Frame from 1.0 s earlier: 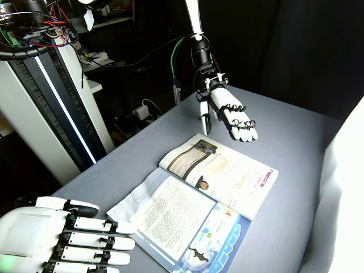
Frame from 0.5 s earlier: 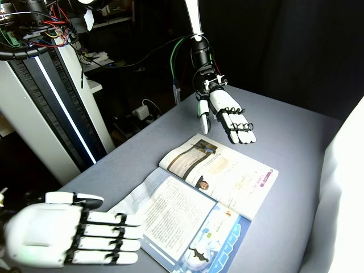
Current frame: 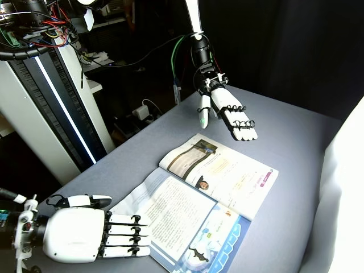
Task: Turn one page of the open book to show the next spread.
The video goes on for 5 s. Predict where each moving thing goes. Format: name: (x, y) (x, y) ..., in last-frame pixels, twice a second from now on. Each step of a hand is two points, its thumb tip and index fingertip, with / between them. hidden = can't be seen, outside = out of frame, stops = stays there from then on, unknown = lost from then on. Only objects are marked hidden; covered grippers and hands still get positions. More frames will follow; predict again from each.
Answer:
left robot hand: (111, 200)/(150, 220) (117, 199)/(156, 219) (131, 189)/(171, 203) (144, 174)/(182, 181) (173, 149)/(196, 137) (201, 123)/(209, 93) (165, 109)/(180, 74) (145, 121)/(172, 107) (136, 151)/(169, 149) (127, 181)/(167, 190) (124, 195)/(164, 209)
right robot hand: (204, 127)/(239, 139) (204, 126)/(238, 137) (206, 126)/(238, 136) (206, 125)/(237, 135) (204, 125)/(233, 135) (202, 125)/(230, 134) (206, 129)/(229, 139) (209, 124)/(237, 133) (210, 123)/(238, 132) (210, 122)/(240, 130) (210, 121)/(241, 130)

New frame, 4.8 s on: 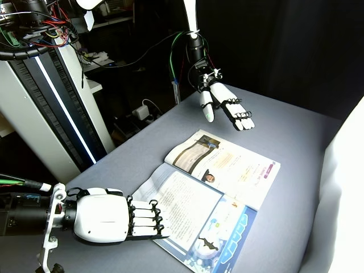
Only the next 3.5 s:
left robot hand: (122, 194)/(163, 208) (127, 196)/(166, 210) (138, 186)/(178, 196) (163, 160)/(194, 158) (187, 135)/(210, 120) (175, 134)/(200, 118) (154, 140)/(185, 126) (136, 145)/(172, 131)
right robot hand: (210, 121)/(241, 130) (210, 121)/(241, 130) (210, 122)/(239, 131) (208, 122)/(238, 133) (206, 121)/(236, 135) (206, 119)/(237, 131) (205, 117)/(239, 125) (205, 115)/(240, 120)

